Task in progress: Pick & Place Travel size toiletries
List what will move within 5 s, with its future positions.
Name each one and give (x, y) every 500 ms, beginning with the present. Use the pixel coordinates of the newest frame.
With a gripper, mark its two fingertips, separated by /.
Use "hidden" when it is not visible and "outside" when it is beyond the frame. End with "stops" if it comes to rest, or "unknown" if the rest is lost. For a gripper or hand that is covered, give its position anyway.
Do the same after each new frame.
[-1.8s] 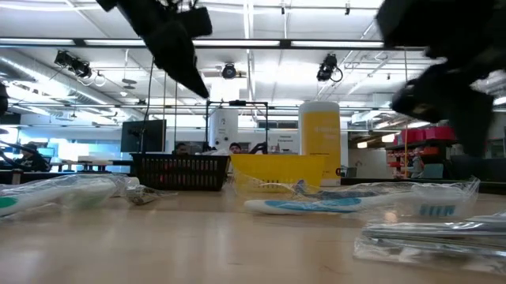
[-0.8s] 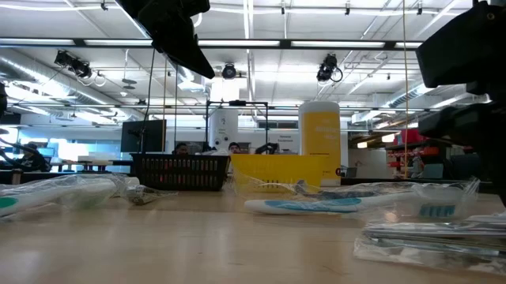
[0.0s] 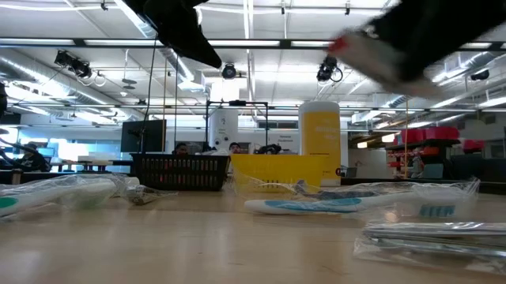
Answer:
white tube with red cap: (383, 65) (280, 118) (274, 154) hidden hidden hidden hidden hidden hidden hidden hidden
robot's left gripper: (220, 66)/(220, 63) (220, 66)/(219, 64) (220, 66)/(220, 63) (216, 61)/(215, 55) (198, 85)/(197, 80) (190, 80)/(187, 72) (192, 89)/(186, 80) (187, 69)/(180, 57) (191, 74)/(184, 64) (202, 88)/(198, 78) (177, 60)/(175, 54)
robot's right gripper: (396, 84)/(381, 90) (278, 132)/(279, 132) (279, 161)/(280, 160) (276, 150)/(276, 149) (303, 103)/(296, 111) (317, 84)/(302, 98) (332, 66)/(313, 90) (347, 146)/(327, 154) (393, 167)/(376, 165) (369, 170)/(359, 167) (358, 169)/(350, 166)

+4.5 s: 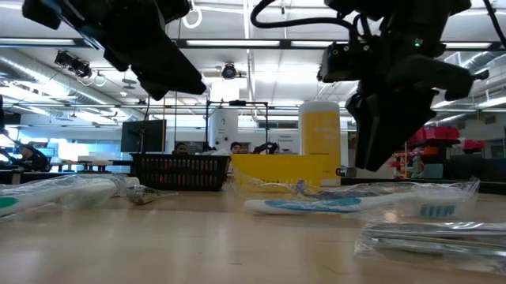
metal grooming tool in clear wrapper: (441, 240) (441, 240) (441, 240) (441, 240) (441, 240) (441, 240) (441, 240) (441, 237) (442, 232) (415, 200) (345, 131)
robot's left gripper: (202, 88)/(198, 78) (177, 60)/(175, 54) (177, 72)/(176, 68) (184, 85)/(185, 82) (197, 73)/(198, 69) (200, 81)/(202, 76) (226, 74)/(228, 69) (229, 59)/(230, 51) (225, 53)/(225, 45) (224, 50)/(224, 41) (222, 46)/(222, 37)
robot's right gripper: (369, 170)/(359, 167) (358, 169)/(350, 166) (343, 123)/(339, 124) (319, 110)/(320, 112) (319, 121)/(321, 122) (339, 104)/(334, 116) (401, 89)/(381, 114) (469, 111)/(418, 148) outside/(466, 255) (504, 269)/(470, 257) (371, 131)/(362, 134)

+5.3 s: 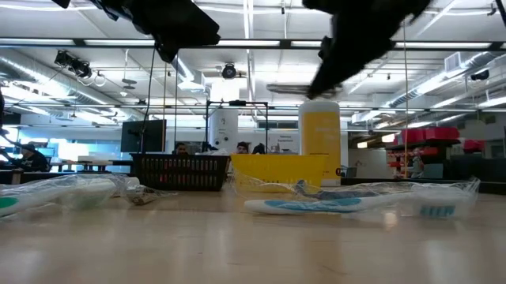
metal grooming tool in clear wrapper: (303, 90) (288, 120) (286, 153) hidden hidden hidden hidden hidden hidden hidden hidden
wrapped blue and white toothbrush: (357, 201) (357, 201) (357, 201) (357, 201) (357, 201) (357, 201) (356, 201) (353, 201) (350, 200) (304, 171) (252, 140)
robot's left gripper: (219, 40)/(218, 30) (218, 39)/(217, 30) (218, 39)/(217, 30) (218, 39)/(217, 29) (218, 39)/(217, 30) (218, 39)/(217, 30) (218, 39)/(217, 29) (220, 39)/(219, 30) (219, 40)/(218, 31) (219, 34)/(217, 23) (252, 55)/(248, 38)
robot's right gripper: (311, 94)/(309, 97) (287, 122)/(289, 122) (286, 151)/(288, 151) (284, 168)/(287, 167) (279, 156)/(283, 155) (306, 117)/(303, 119) (406, 109)/(375, 126) (446, 210)/(407, 209) (418, 215)/(398, 213) (364, 167)/(353, 170) (310, 149)/(304, 150)

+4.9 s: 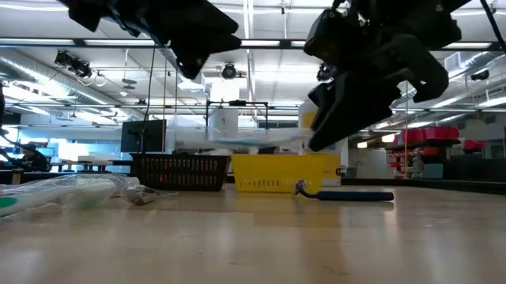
wrapped blue and white toothbrush: (253, 140) (250, 144) (245, 147) (240, 151) (232, 133) (213, 99) (207, 121) (202, 150) (201, 159) stops
robot's left gripper: (242, 43)/(238, 28) (277, 121)/(276, 110) (270, 142)/(270, 137) (270, 141)/(270, 140) (265, 144)/(265, 143) (230, 85)/(231, 85) (222, 116)/(222, 116) (215, 152)/(215, 153) (208, 150)/(213, 156) (199, 104)/(205, 108) (181, 96)/(182, 93)
robot's right gripper: (313, 149)/(306, 149) (303, 149)/(299, 151) (291, 138)/(287, 141) (280, 129)/(277, 132) (288, 135)/(284, 141) (304, 147)/(299, 154) (303, 147)/(299, 153) (304, 148)/(300, 154) (307, 151)/(302, 156) stops

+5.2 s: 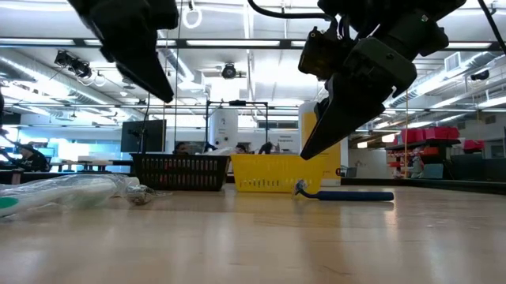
dark blue razor: (344, 194) (344, 194) (344, 194) (344, 194) (343, 195) (295, 127) hidden hidden hidden hidden (256, 20)
robot's left gripper: (171, 100)/(171, 96) (142, 90)/(139, 79) (118, 119)/(115, 111) (129, 112)/(125, 101) (133, 110)/(130, 99) (163, 88)/(163, 77) (200, 44)/(205, 35) outside outside outside (253, 3)/(255, 0)
robot's right gripper: (310, 151)/(304, 158) (310, 151)/(304, 158) (316, 157)/(309, 162) (352, 201)/(344, 198) (347, 200)/(344, 199) (290, 142)/(289, 143) outside outside outside outside (264, 20)/(263, 31)

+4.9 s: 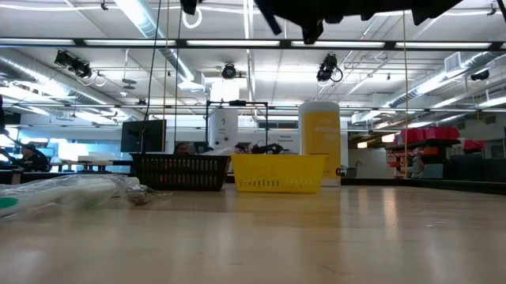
dark blue razor: (263, 5) (228, 79) (191, 125) (176, 147) (172, 162) hidden hidden hidden hidden hidden hidden
black plastic basket: (180, 172) (180, 172) (180, 172) (176, 172) (170, 171) stops
small tube with white cap: (100, 185) (100, 185) (100, 185) (100, 185) (100, 185) (100, 185) (100, 185) (100, 185) (100, 185) (100, 185) (111, 181)
robot's left gripper: outside (234, 77)/(236, 76) (198, 123)/(199, 123) (180, 154)/(181, 155) (185, 163)/(185, 164) (195, 151)/(195, 153) (175, 114)/(178, 105) (108, 145)/(118, 137) (85, 191)/(93, 188) (97, 189)/(99, 188) (108, 185)/(108, 184)
robot's right gripper: outside/(259, 3) (297, 97)/(301, 108) (296, 96)/(299, 106) (296, 96)/(299, 106) (296, 96)/(299, 105) (298, 98)/(301, 108) (302, 101)/(306, 113) (304, 99)/(306, 113) (304, 100)/(306, 112) (300, 95)/(303, 109) (299, 93)/(301, 107)

